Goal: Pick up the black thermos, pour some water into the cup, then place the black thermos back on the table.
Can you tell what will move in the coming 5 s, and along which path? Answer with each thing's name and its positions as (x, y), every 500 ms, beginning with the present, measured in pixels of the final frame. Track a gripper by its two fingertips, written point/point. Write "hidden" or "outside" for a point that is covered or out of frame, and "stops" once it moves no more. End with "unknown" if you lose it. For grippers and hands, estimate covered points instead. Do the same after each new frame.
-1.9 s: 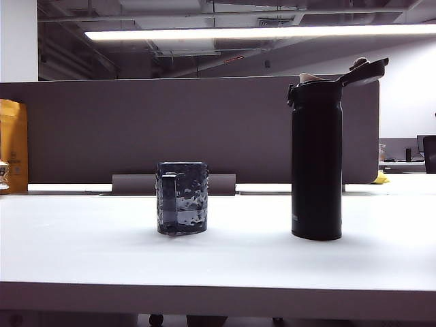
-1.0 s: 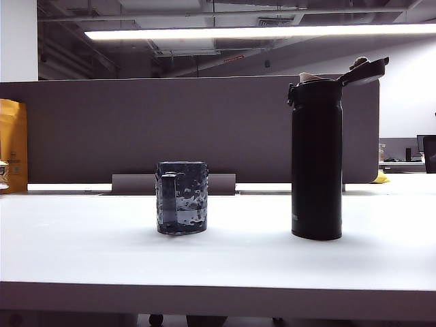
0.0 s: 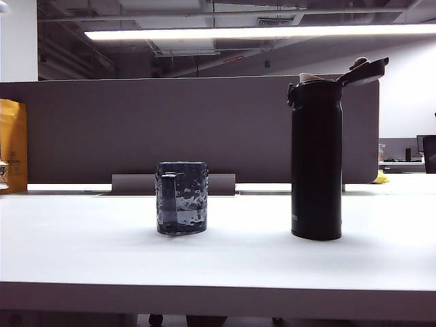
black thermos: (319, 155) (319, 155) (319, 155) (319, 155) (319, 155) (319, 155) (319, 155) (321, 155) (276, 115) (246, 104) (238, 125)
robot's left gripper: (5, 10)/outside (65, 31)/outside (120, 60)/(161, 37) (121, 71)/(164, 53) (123, 72)/(164, 54) (122, 73)/(164, 56) (121, 83)/(163, 67) (121, 84)/(163, 68) (106, 69)/(151, 56) (136, 119)/(177, 117) (132, 116)/(173, 118)
robot's right gripper: outside outside (321, 70)/(384, 78) (296, 122)/(357, 128) (299, 137)/(361, 141) (294, 147)/(354, 151) (280, 149)/(337, 154) (285, 151)/(338, 154) (259, 121)/(294, 115) (229, 132)/(244, 105) (231, 150)/(233, 118)

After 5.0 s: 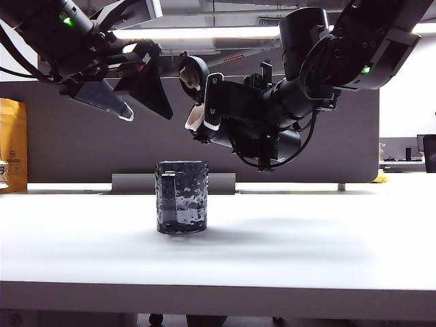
black thermos: (238, 125) (235, 125) (230, 111) (229, 112) (229, 112) (236, 107) (268, 87) (308, 113) (350, 152) stops
robot's left gripper: (132, 116)/(173, 118) (127, 127)/(167, 130) (118, 142)/(158, 146) (118, 142)/(157, 146) (112, 143)/(152, 149) (113, 124)/(154, 128) (89, 14)/(133, 7) outside (205, 84)/(240, 64) stops
robot's right gripper: (231, 150)/(233, 118) (228, 149)/(222, 116) (225, 132)/(216, 99) (224, 133)/(213, 100) (224, 134)/(213, 101) (225, 134)/(225, 102) (235, 97)/(261, 83) (311, 110)/(352, 111) (323, 151)/(363, 152) (318, 156)/(357, 155) (315, 185)/(369, 180)

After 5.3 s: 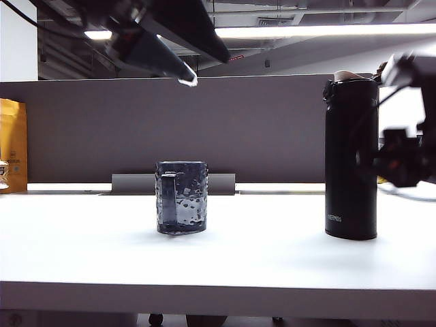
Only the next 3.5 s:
robot's left gripper: (198, 80)/(233, 61) outside (37, 45)/(39, 43) (47, 132)/(49, 131) (45, 138)/(47, 137) (36, 132)/(38, 130) outside outside
robot's right gripper: (357, 176)/(386, 174) (389, 104)/(392, 105) outside outside outside outside outside outside

